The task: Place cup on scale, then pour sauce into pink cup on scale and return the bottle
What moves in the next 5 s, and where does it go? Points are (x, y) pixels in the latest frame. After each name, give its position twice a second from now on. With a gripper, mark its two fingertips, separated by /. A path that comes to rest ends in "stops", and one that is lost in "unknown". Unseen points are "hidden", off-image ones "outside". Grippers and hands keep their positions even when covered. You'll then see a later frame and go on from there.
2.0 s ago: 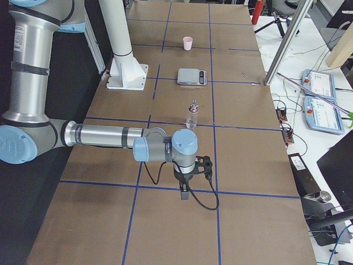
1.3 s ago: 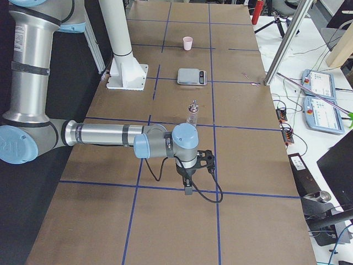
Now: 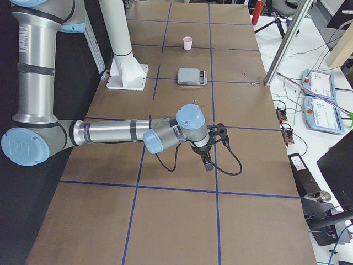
pink cup: (188, 43) (188, 43) (188, 43) (188, 43) (188, 43) (188, 45) (189, 47) (190, 54) (191, 62) (192, 69) (192, 70)
right gripper: (210, 170)/(210, 167) (210, 169)/(210, 166) (210, 168)/(210, 165) (210, 169)/(209, 165) (209, 169)/(209, 166) (209, 170)/(208, 166) (208, 171)/(207, 167) (207, 171)/(207, 168) (207, 171)/(206, 168) (206, 172)/(205, 168) (205, 165)/(204, 161)
left gripper: outside outside (196, 26)/(199, 22) (192, 32)/(193, 28) (188, 38)/(188, 35) (188, 41)/(187, 38) (189, 43)/(189, 40) (190, 50)/(190, 48) (192, 57)/(191, 55) (193, 64)/(193, 62) (197, 51)/(200, 47)

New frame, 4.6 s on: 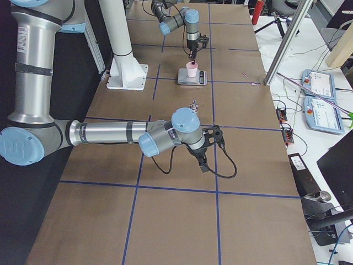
right gripper: (206, 172)/(205, 168) (205, 164)/(204, 160) (203, 156)/(203, 152) (195, 141)/(195, 138) (184, 124)/(185, 121) (175, 110)/(177, 108) (178, 117)/(180, 113) (180, 124)/(183, 118) (183, 124)/(186, 117) (187, 123)/(189, 115) (189, 122)/(191, 114)
left gripper: (193, 65)/(193, 62) (198, 49)/(200, 45) (202, 34)/(208, 28) outside outside outside outside outside outside outside outside

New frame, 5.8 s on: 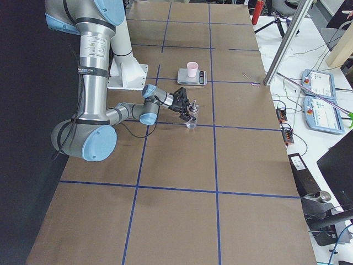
clear glass sauce bottle: (192, 115) (194, 113) (197, 110) (199, 108) (203, 102) (206, 96) (205, 87) (202, 79) (202, 74) (204, 72) (205, 70)
right gripper: (192, 120)/(195, 113) (195, 117)/(198, 111) (198, 114)/(201, 109) (201, 111)/(204, 107) (205, 104)/(207, 100) (210, 96)/(210, 92) (208, 86)/(208, 81) (205, 75)/(205, 71) (203, 71)/(205, 66) (202, 71)/(207, 64) (201, 71)/(208, 63)

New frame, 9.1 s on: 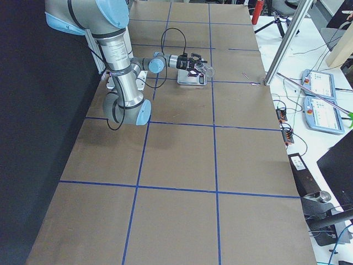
clear glass sauce bottle: (205, 69) (204, 70) (203, 70) (202, 71) (200, 73) (197, 82) (193, 93) (190, 103) (190, 106) (190, 110) (190, 111)
right gripper: (199, 71)/(207, 62) (200, 70)/(207, 63) (201, 68)/(207, 63) (201, 67)/(206, 63) (203, 71)/(203, 68) (201, 82)/(200, 78) (197, 95)/(196, 90) (194, 106)/(194, 101) (193, 110)/(194, 104) (193, 114)/(194, 108) (192, 115)/(193, 109)

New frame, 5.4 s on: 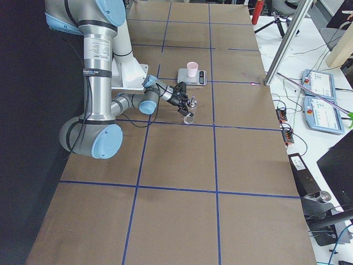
right gripper: (192, 116)/(193, 109) (187, 119)/(189, 110) (181, 121)/(183, 111) (175, 122)/(177, 110) (181, 135)/(182, 126) (188, 150)/(189, 143) (195, 164)/(196, 160) (201, 177)/(200, 172) (190, 187)/(190, 183) (177, 196)/(177, 193) (179, 198)/(179, 195)

